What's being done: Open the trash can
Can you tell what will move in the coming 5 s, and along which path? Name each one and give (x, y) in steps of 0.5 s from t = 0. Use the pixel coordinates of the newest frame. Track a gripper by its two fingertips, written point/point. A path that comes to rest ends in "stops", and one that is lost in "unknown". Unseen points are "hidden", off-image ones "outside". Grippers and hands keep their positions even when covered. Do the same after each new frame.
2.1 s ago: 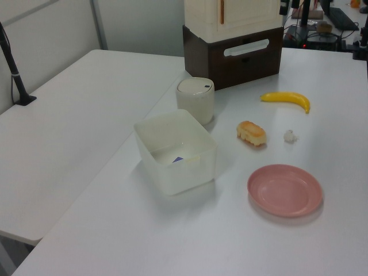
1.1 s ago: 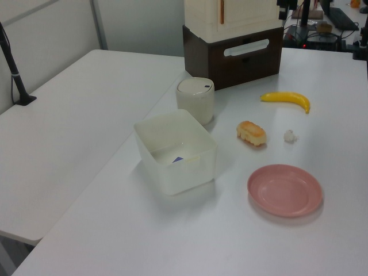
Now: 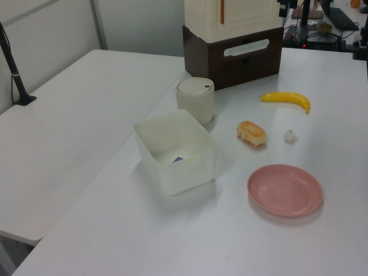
gripper: (293, 8)/(283, 16) (293, 9)/(283, 17) (293, 9)/(283, 17) (293, 9)/(283, 17) (293, 9)/(283, 17) (296, 10)/(286, 18) (297, 11)/(287, 19) (295, 16)/(286, 24) (287, 33)/(285, 36) (274, 33)/(273, 33) (248, 45)/(248, 45)

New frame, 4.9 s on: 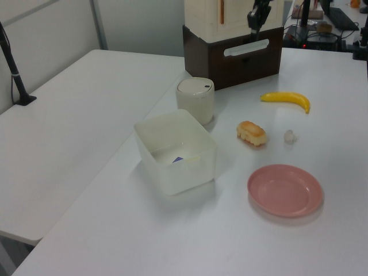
gripper: (253, 40)/(253, 40) (231, 58)/(231, 59) (217, 74)/(217, 74) (209, 80)/(209, 80) (206, 81)/(206, 81) (204, 83)/(204, 83) (205, 83)/(205, 83) (205, 82)/(205, 82) (209, 74)/(208, 74) (218, 57)/(217, 57) (236, 41)/(236, 41)

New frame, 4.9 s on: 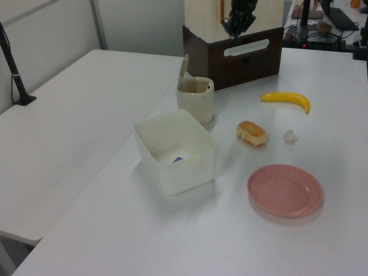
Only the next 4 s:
gripper: (232, 45)/(231, 45) (253, 35)/(253, 35) (272, 27)/(272, 27) (278, 26)/(277, 26) (280, 23)/(278, 24) (286, 15)/(274, 22) stops

